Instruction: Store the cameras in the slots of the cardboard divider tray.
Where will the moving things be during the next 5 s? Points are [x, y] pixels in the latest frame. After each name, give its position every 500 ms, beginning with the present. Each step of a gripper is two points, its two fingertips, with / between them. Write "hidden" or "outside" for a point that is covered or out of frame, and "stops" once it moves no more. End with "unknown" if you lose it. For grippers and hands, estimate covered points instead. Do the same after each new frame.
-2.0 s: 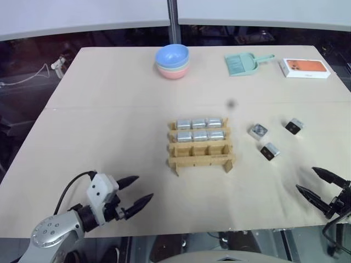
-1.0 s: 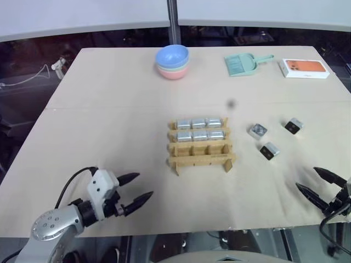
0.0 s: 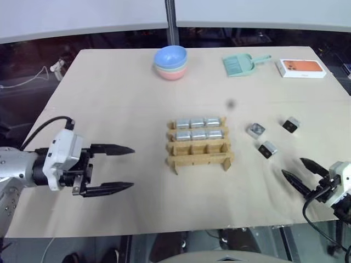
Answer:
small silver cube camera: [291, 125] [289, 124] [288, 123] [287, 123] [279, 116] [238, 116] [177, 139] [171, 147] [175, 147] [176, 148] [177, 150]
left gripper: [135, 151]/[134, 184] [131, 122]/[130, 157] [128, 129]/[125, 164] [123, 131]/[121, 165] [120, 131]/[118, 165] [112, 130]/[111, 162] [100, 131]/[99, 161] [98, 138]/[97, 169] [98, 139]/[97, 170] [101, 138]/[99, 169] [103, 136]/[101, 168]
right gripper: [300, 158]/[281, 170] [305, 149]/[286, 161] [303, 115]/[285, 125] [295, 117]/[281, 125] [287, 112]/[276, 119] [244, 110]/[236, 120] [180, 131]/[176, 144] [173, 139]/[169, 152] [178, 137]/[174, 151] [181, 129]/[179, 148] [184, 122]/[183, 145]

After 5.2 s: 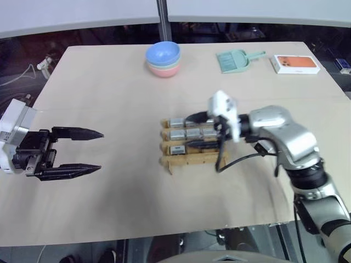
small silver cube camera: [263, 148] [264, 147] [264, 147] [246, 147] [223, 147] [200, 146] [199, 147] stops
small silver cube camera: hidden hidden [252, 129] [253, 129] [253, 129] [253, 129] hidden hidden [252, 129] [251, 128] [231, 125]
left gripper: [104, 136]/[101, 167] [122, 129]/[117, 160] [134, 122]/[128, 152] [133, 123]/[126, 153] [131, 125]/[125, 155] [130, 126]/[123, 156] [131, 126]/[124, 156] [132, 126]/[125, 156] [139, 125]/[132, 156] [141, 123]/[135, 153] [151, 120]/[150, 143]
right gripper: [185, 119]/[185, 144] [238, 119]/[227, 138] [276, 138]/[259, 150] [254, 139]/[241, 150] [228, 139]/[221, 151] [202, 139]/[201, 152] [207, 129]/[204, 147] [212, 117]/[209, 141] [251, 116]/[240, 133] [261, 124]/[248, 136] [238, 120]/[230, 133]

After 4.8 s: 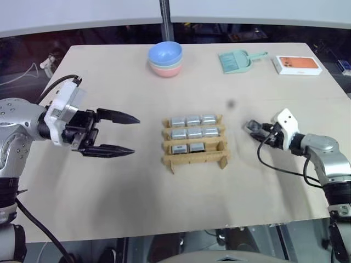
small silver cube camera: [252, 128] [199, 122] [187, 128] [186, 129] [185, 130] [191, 132] [207, 135] [217, 136] [220, 138] [223, 140] [223, 142]
left gripper: [140, 122]/[135, 151] [167, 117]/[174, 130] [176, 124]/[180, 135] [178, 125]/[185, 136] [182, 125]/[186, 131] [190, 126]/[193, 130] [206, 128]/[209, 136] [215, 129]/[219, 139] [218, 131]/[222, 141] [221, 133]/[225, 143] [221, 135]/[225, 145]
right gripper: [262, 125]/[250, 134] [203, 113]/[200, 132] [190, 118]/[188, 138] [189, 118]/[188, 138] [187, 119]/[186, 139] [202, 123]/[200, 144] [240, 130]/[232, 156] [268, 140]/[257, 168] [278, 144]/[268, 173] [289, 149]/[280, 178] [297, 150]/[287, 180]

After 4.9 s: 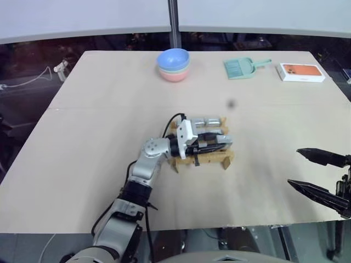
small silver cube camera: [224, 142] [220, 141] [218, 141] [219, 144] [218, 145] [219, 145] [219, 146] [220, 146] [223, 143] [222, 141] [220, 131]
left gripper: [222, 135]/[226, 145] [219, 134]/[223, 144] [216, 134]/[220, 144] [218, 134]/[222, 147] [218, 133]/[222, 150] [213, 133]/[217, 150] [213, 137]/[215, 150] [214, 139]/[216, 148] [218, 136]/[218, 144] [219, 134]/[219, 143] [217, 126]/[217, 134]
right gripper: [297, 150]/[287, 180] [297, 150]/[287, 179] [296, 147]/[286, 176] [297, 146]/[286, 174] [296, 146]/[285, 174] [296, 145]/[284, 172] [297, 143]/[284, 170] [298, 142]/[284, 168] [298, 141]/[283, 167] [297, 141]/[283, 167] [296, 140]/[281, 164]

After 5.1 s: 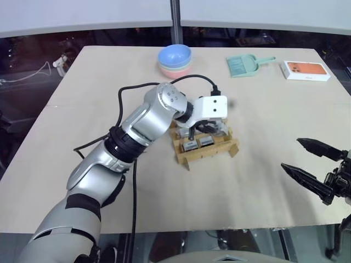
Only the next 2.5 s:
small silver cube camera: [219, 128] [219, 138] stops
left gripper: [216, 124]/[216, 131] [214, 130]/[216, 137] [214, 129]/[216, 136] [214, 130]/[216, 136] [214, 131]/[217, 137] [216, 128]/[220, 134]

